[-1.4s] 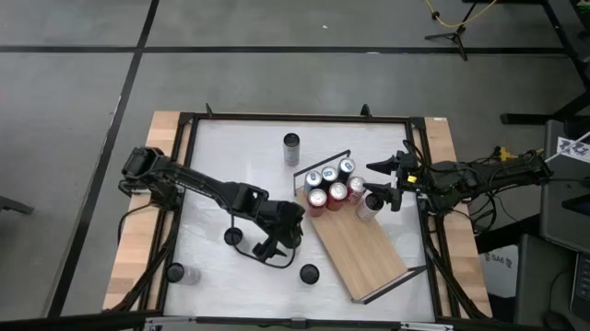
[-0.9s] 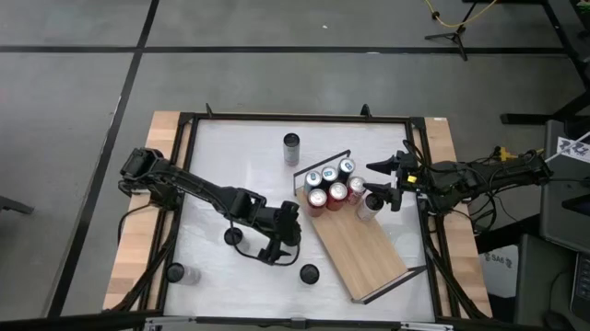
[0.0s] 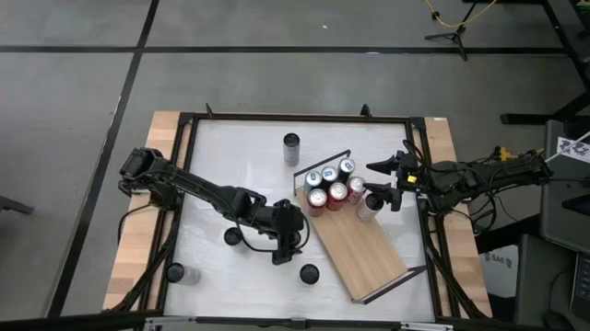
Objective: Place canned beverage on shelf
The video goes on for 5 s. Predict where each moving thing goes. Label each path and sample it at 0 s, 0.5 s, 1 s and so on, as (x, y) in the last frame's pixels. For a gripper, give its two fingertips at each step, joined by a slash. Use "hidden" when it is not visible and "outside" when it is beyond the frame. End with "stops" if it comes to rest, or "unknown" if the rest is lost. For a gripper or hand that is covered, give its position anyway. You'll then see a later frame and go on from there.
robot's left gripper: (300, 230)/(301, 252) (300, 228)/(303, 250) (298, 227)/(303, 249) (292, 231)/(298, 252) (292, 228)/(299, 250) (292, 230)/(299, 252) (293, 228)/(300, 246) (302, 228)/(302, 244) (312, 232)/(305, 247) (298, 242)/(285, 253) (298, 242)/(286, 253)

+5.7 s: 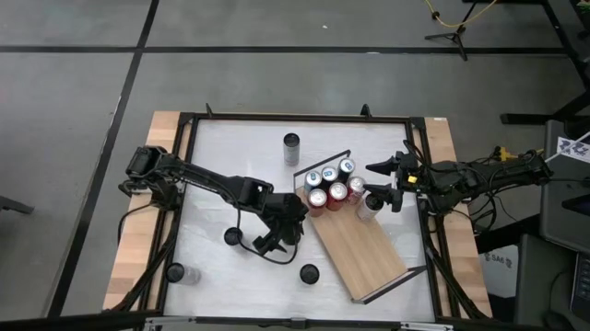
robot's left gripper: (303, 235)/(287, 251) (306, 229)/(290, 248) (303, 213)/(294, 237) (287, 186)/(292, 209) (253, 183)/(258, 207) (243, 179)/(248, 204) (228, 169)/(234, 192) stops
robot's right gripper: (363, 186)/(366, 168) (364, 187)/(365, 171) (360, 195)/(356, 178) (333, 224)/(326, 199) (306, 242)/(299, 217) (302, 245)/(294, 222) (300, 256)/(289, 232) (295, 252)/(286, 229) stops

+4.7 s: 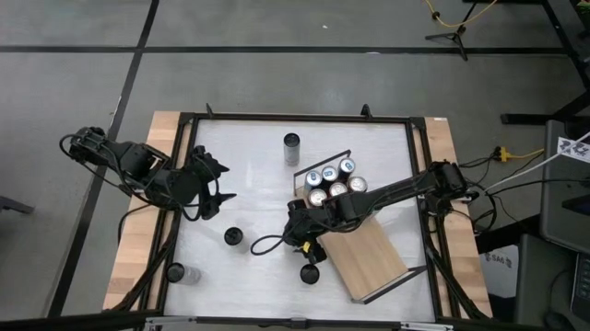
silver can with black lid: hidden hidden hidden (300, 235) (338, 214) (348, 216) (350, 216) (350, 216) (350, 216) (350, 216) (350, 222)
robot's right gripper: (294, 250)/(286, 228) (295, 251)/(287, 229) (293, 247)/(288, 233) (303, 241)/(298, 224) (338, 219)/(337, 201) (353, 220)/(355, 203) (351, 224)/(353, 207) (348, 224)/(350, 208) (350, 224)/(352, 208) (352, 225)/(353, 208) (350, 230)/(351, 212)

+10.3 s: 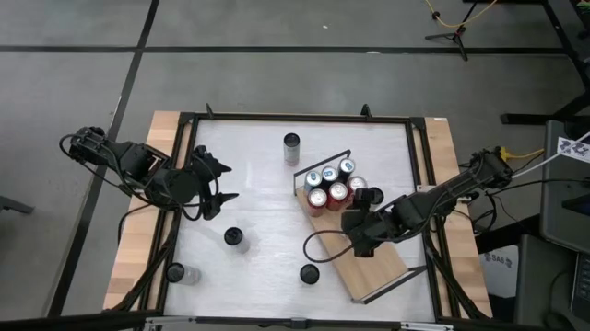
robot's left gripper: (232, 170)/(239, 194) (232, 170)/(239, 194) (232, 170)/(239, 194) (232, 170)/(239, 194) (232, 170)/(239, 194) (232, 170)/(239, 194) (235, 170)/(242, 193) (239, 158)/(249, 179) (240, 193)/(246, 211) (261, 220)/(264, 245) (238, 219)/(247, 240)
robot's right gripper: (345, 233)/(347, 209) (345, 217)/(348, 199) (346, 217)/(349, 198) (346, 218)/(349, 198) (347, 224)/(349, 199) (346, 222)/(348, 196) (340, 206)/(345, 179) (321, 173)/(332, 148) (314, 185)/(322, 161) (310, 195)/(315, 171) (312, 196)/(317, 171)

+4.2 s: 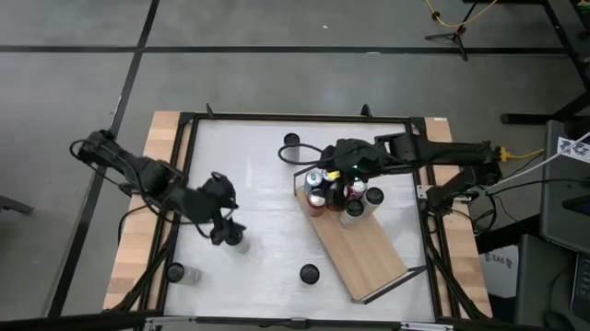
silver can with black lid: (237, 240) hidden hidden hidden hidden hidden hidden hidden hidden hidden (257, 211)
robot's left gripper: (239, 207)/(245, 226) (260, 224)/(264, 249) (231, 221)/(241, 241) (227, 223)/(240, 242) (229, 227)/(242, 245) (231, 229)/(243, 238) (236, 220)/(251, 221) (243, 208)/(258, 207) (242, 207)/(259, 206) (242, 205)/(264, 204) (242, 189)/(263, 195)

